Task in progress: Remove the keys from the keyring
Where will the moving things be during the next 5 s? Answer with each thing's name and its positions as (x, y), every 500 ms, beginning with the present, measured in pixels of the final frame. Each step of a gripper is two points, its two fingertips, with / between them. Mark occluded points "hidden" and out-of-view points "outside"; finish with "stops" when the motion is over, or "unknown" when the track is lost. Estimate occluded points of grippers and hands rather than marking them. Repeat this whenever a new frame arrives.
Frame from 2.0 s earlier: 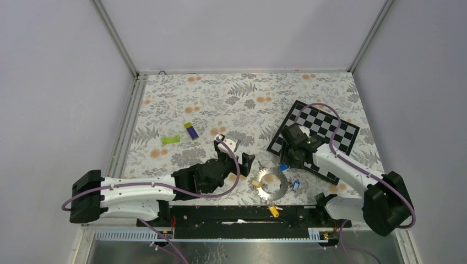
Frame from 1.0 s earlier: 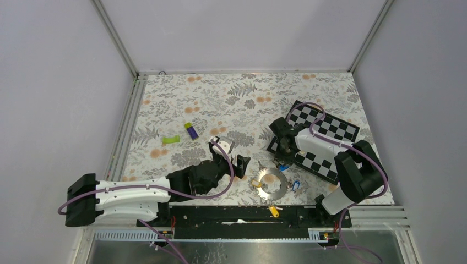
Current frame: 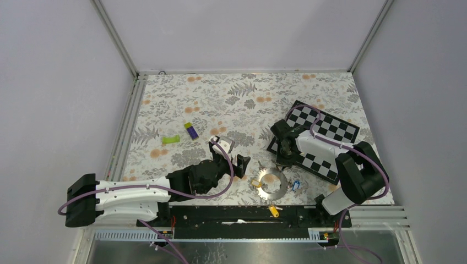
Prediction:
large metal keyring with keys: (273, 185) (274, 180) (268, 161) (271, 168) (275, 175) (279, 184) (282, 191) (279, 192) (274, 192) (270, 191) (265, 189)
robot's left gripper: (233, 148)/(249, 157) (231, 148)/(248, 157) (224, 137)/(241, 147) (237, 144)/(247, 164) (260, 161)/(268, 187) (271, 155)/(281, 183) (279, 162)/(285, 179) (278, 158)/(287, 183) (272, 156)/(281, 180) (278, 166)/(283, 179) (282, 175)/(282, 175)
robot's right gripper: (281, 170)/(282, 170) (281, 161)/(281, 161) (276, 152)/(276, 152) (274, 172)/(274, 172) (278, 169)/(278, 169) (280, 170)/(280, 170) stops

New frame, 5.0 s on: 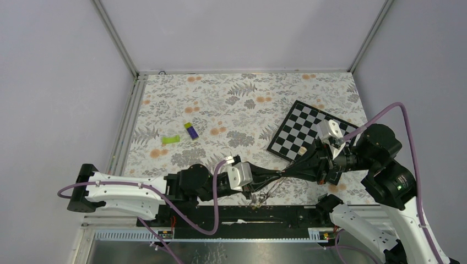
large metal keyring with keys: (266, 190) (271, 189) (279, 190) (276, 190) (278, 189) (284, 196) (290, 205) (292, 206) stops
robot's left gripper: (282, 175)/(282, 175) (277, 173)/(277, 173) (274, 174)/(274, 174) (277, 173)/(277, 173) (277, 175)/(277, 175) (268, 159)/(275, 184) (254, 160)/(262, 187) (257, 168)/(264, 192) (267, 171)/(274, 195) (272, 176)/(275, 190) (273, 175)/(277, 190)
robot's right gripper: (281, 171)/(281, 171) (282, 172)/(282, 172) (281, 171)/(281, 171) (280, 171)/(280, 171) (281, 172)/(281, 172) (288, 181)/(288, 181) (293, 190)/(293, 190) (297, 194)/(297, 194) stops

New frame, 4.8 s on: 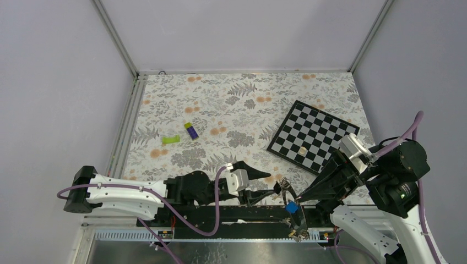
large metal keyring with keys: (293, 209) (294, 209) (294, 209) (290, 206) (281, 193) (270, 178) (270, 174) (271, 172) (271, 168) (271, 164) (272, 163)
robot's left gripper: (272, 176)/(276, 190) (275, 176)/(279, 190) (279, 181)/(280, 185) (275, 177)/(275, 177) (265, 165)/(265, 165) (263, 166)/(263, 166) (265, 163)/(265, 163) (267, 159)/(267, 159) (267, 152)/(267, 152) stops
robot's right gripper: (297, 196)/(297, 196) (298, 197)/(298, 197) (298, 197)/(298, 197) (298, 198)/(298, 198) (290, 195)/(288, 191) (288, 193)/(284, 182) (284, 178)/(283, 166) (280, 168)/(280, 160) (275, 160)/(275, 156) (272, 160)/(272, 155) (271, 161)/(271, 155)

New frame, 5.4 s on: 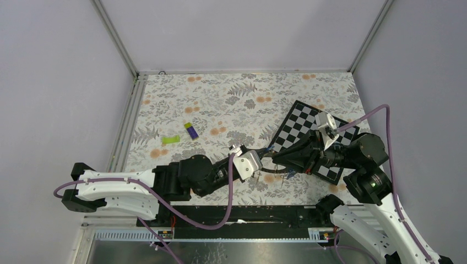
robot's right gripper: (272, 158)/(272, 155) (271, 160)/(270, 157) (270, 158)/(270, 158) (273, 164)/(272, 160) (277, 168)/(277, 156) (275, 163)/(275, 153) (272, 158)/(272, 151) (271, 154)/(271, 153) stops

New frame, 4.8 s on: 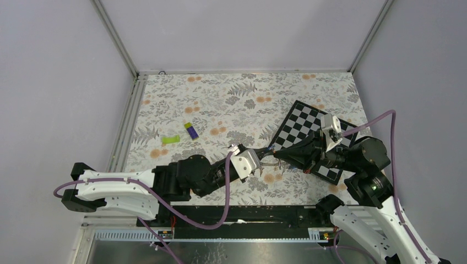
large metal keyring with keys: (273, 161) (274, 162) (277, 163) (280, 165) (282, 167) (282, 169) (282, 168) (276, 170) stops
robot's right gripper: (273, 152)/(273, 152) (274, 152)/(274, 152) (275, 152)/(275, 152) (275, 152)/(275, 152) (275, 152)/(275, 152) (278, 154)/(278, 154) (280, 156)/(280, 156) (282, 156)/(282, 156) (281, 164)/(282, 151) (279, 165)/(280, 150) (276, 161)/(276, 157)

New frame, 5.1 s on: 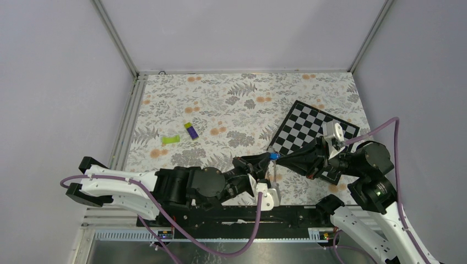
large metal keyring with keys: (274, 173) (271, 171) (275, 173) (276, 173) (274, 170) (266, 170) (260, 173) (253, 175) (259, 174) (256, 176) (253, 176)
robot's left gripper: (271, 157)/(271, 157) (271, 157)/(271, 157) (272, 156)/(272, 156) (272, 156)/(272, 156) (271, 155)/(271, 155) (257, 149)/(257, 149) (253, 151)/(253, 151) (254, 153)/(254, 153) (254, 154)/(254, 154) stops
robot's right gripper: (276, 160)/(276, 158) (276, 159)/(276, 159) (278, 158)/(278, 158) (279, 159)/(279, 159) (282, 166)/(282, 155) (289, 170)/(292, 153) (291, 173)/(293, 155) stops

